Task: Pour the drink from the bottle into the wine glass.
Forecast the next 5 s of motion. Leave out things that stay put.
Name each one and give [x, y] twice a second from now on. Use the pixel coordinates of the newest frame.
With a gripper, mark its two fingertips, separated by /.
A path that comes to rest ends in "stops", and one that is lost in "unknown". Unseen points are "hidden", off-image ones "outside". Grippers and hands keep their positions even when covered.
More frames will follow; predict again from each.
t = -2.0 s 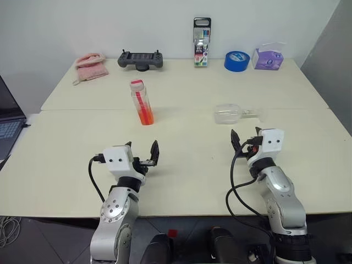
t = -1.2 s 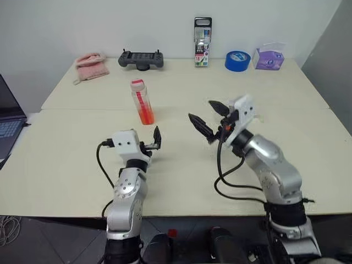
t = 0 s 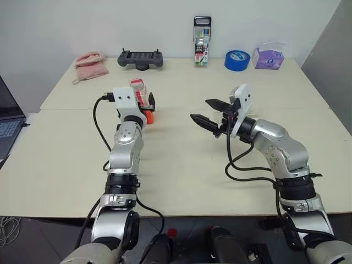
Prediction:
clear bottle with red stripe: [142, 104] [143, 104] [159, 108] [184, 121] [196, 130] [208, 140] [211, 144] [208, 142] [206, 140] [206, 138] [208, 136]
white bottle cap with red stripe: [137, 85] [138, 84] [156, 87] [185, 97] [199, 107] [212, 116] [217, 121] [214, 120] [212, 118] [211, 116] [211, 113]
left gripper: [127, 94]/[151, 92] [132, 91]/[152, 90] [151, 94]/[166, 97] [180, 103]/[195, 113] [193, 111]/[208, 124] [206, 120]/[221, 135] [211, 124]/[225, 139] [208, 123]/[222, 137] [205, 121]/[219, 135] [204, 119]/[219, 133] [205, 117]/[220, 131]
right gripper: [190, 114]/[205, 100] [190, 115]/[205, 100] [193, 112]/[208, 96] [200, 111]/[213, 93] [206, 119]/[215, 100] [212, 127]/[216, 108] [212, 129]/[218, 109] [207, 123]/[222, 104] [205, 121]/[223, 104] [204, 118]/[217, 105] [211, 116]/[216, 105]

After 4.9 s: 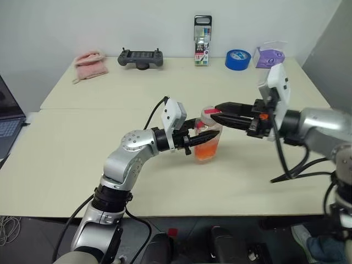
clear bottle with red stripe: [208, 137] [208, 133] [206, 131] [207, 132] [206, 131] [210, 133] [210, 133] [211, 130] [210, 128] [209, 129] [211, 131]
white bottle cap with red stripe: [211, 114] [210, 110] [208, 107] [211, 109] [210, 108] [214, 111] [213, 111] [214, 107] [212, 105] [212, 106] [215, 109]
left gripper: [205, 118]/[220, 131] [205, 114]/[220, 127] [204, 111]/[219, 125] [205, 113]/[220, 127] [204, 112]/[219, 125] [207, 115]/[222, 129] [207, 115]/[222, 129] [207, 112]/[222, 125] [205, 110]/[220, 124] [205, 111]/[219, 125] [208, 113]/[223, 127]
right gripper: [210, 116]/[215, 106] [213, 117]/[219, 99] [206, 120]/[218, 98] [202, 105]/[222, 89] [201, 111]/[217, 97] [206, 115]/[214, 101] [208, 129]/[212, 102] [203, 129]/[211, 98] [195, 117]/[213, 95] [197, 107]/[223, 93] [203, 110]/[222, 96]

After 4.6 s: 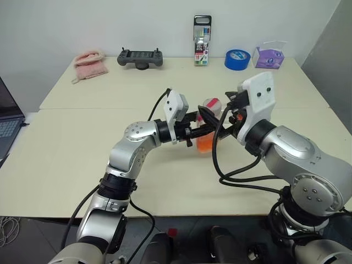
clear bottle with red stripe: [208, 129] [212, 131] [216, 133] [212, 134] [208, 129] [207, 128] [207, 128] [206, 126] stops
white bottle cap with red stripe: [212, 107] [216, 109] [220, 111] [216, 112] [211, 107] [211, 106] [210, 105] [210, 103] stops
left gripper: [205, 111]/[219, 125] [209, 113]/[224, 128] [213, 115]/[228, 130] [209, 116]/[224, 130] [205, 111]/[221, 125] [205, 110]/[220, 124] [204, 110]/[219, 123] [203, 108]/[218, 121] stops
right gripper: [198, 106]/[225, 92] [204, 111]/[221, 97] [210, 116]/[218, 101] [209, 119]/[208, 103] [200, 125]/[208, 97] [198, 121]/[205, 92] [191, 109]/[202, 85] [191, 106]/[202, 83] [211, 110]/[222, 86] [213, 112]/[222, 87] [201, 106]/[212, 87]

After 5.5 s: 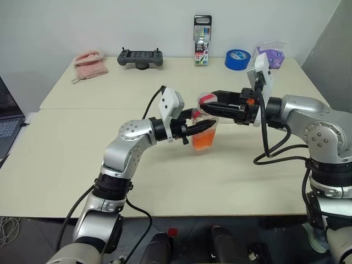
clear bottle with red stripe: [205, 125] [205, 126] [205, 123] [187, 116] [154, 109] [120, 109] [115, 114] stops
white bottle cap with red stripe: [207, 102] [225, 84] [260, 116] [264, 151] [266, 155] hidden hidden hidden [266, 155] stops
left gripper: [201, 108]/[216, 121] [202, 110]/[217, 123] [201, 107]/[217, 120] [182, 101]/[197, 111] [147, 96]/[162, 100] [110, 99]/[126, 98] [102, 108]/[121, 107] [102, 123]/[128, 124] [151, 151]/[171, 161] [174, 147]/[192, 161] [175, 141]/[193, 155]
right gripper: [200, 106]/[211, 93] [215, 89]/[223, 77] [252, 118]/[258, 112] [250, 149]/[261, 140] [220, 142]/[237, 127] [159, 127]/[176, 109] [166, 125]/[183, 108] [184, 123]/[201, 106] [235, 125]/[247, 101] [241, 124]/[247, 102] [243, 117]/[245, 111]

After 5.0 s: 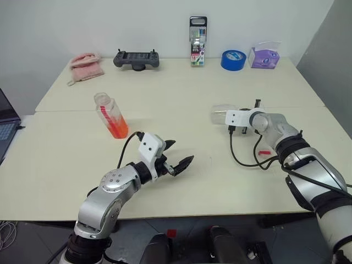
clear bottle with red stripe: [115, 114] [115, 114] [115, 114] [115, 114] [115, 114] [115, 114] [115, 114] [115, 114] [115, 114] [133, 99] [158, 79]
clear wine glass: [234, 115] [218, 107] [198, 105] [200, 112] [198, 111] [200, 111] [201, 111] [201, 111] [201, 111] [203, 111] [205, 111]
left gripper: [176, 141]/[194, 156] [160, 139]/[180, 151] [144, 137]/[166, 145] [140, 138]/[162, 146] [137, 137]/[159, 144] [113, 132]/[138, 136] [89, 127]/[117, 129] [92, 112]/[119, 114] [98, 102]/[123, 102] [121, 87]/[144, 89] [153, 68]/[171, 72]
right gripper: [244, 117]/[245, 112] [226, 114]/[229, 110] [197, 116]/[202, 115] [194, 125]/[202, 123] [190, 135]/[207, 128] [213, 119]/[225, 103] [236, 104]/[244, 79] [231, 105]/[236, 78] [229, 106]/[233, 79] [233, 112]/[242, 85] [240, 119]/[255, 95]

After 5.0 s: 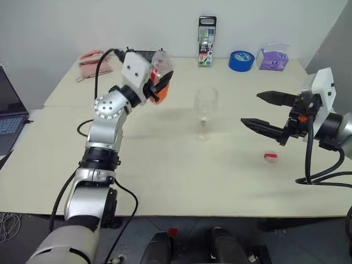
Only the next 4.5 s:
clear bottle with red stripe: [160, 78] [170, 78] [181, 79] [183, 71] [184, 69] [185, 68] [184, 66] [185, 67] [187, 69] [188, 70]
left gripper: [155, 67]/[173, 71] [171, 73]/[185, 69] [187, 79]/[196, 67] [192, 78]/[202, 62] [193, 79]/[203, 64] [194, 79]/[204, 65] [193, 77]/[204, 64] [194, 76]/[204, 62] stops
right gripper: [240, 119]/[256, 95] [241, 122]/[259, 98] [242, 124]/[261, 102] [243, 121]/[263, 100] [243, 121]/[263, 100] [243, 122]/[263, 102] [243, 122]/[263, 102] [241, 124]/[260, 103] stops

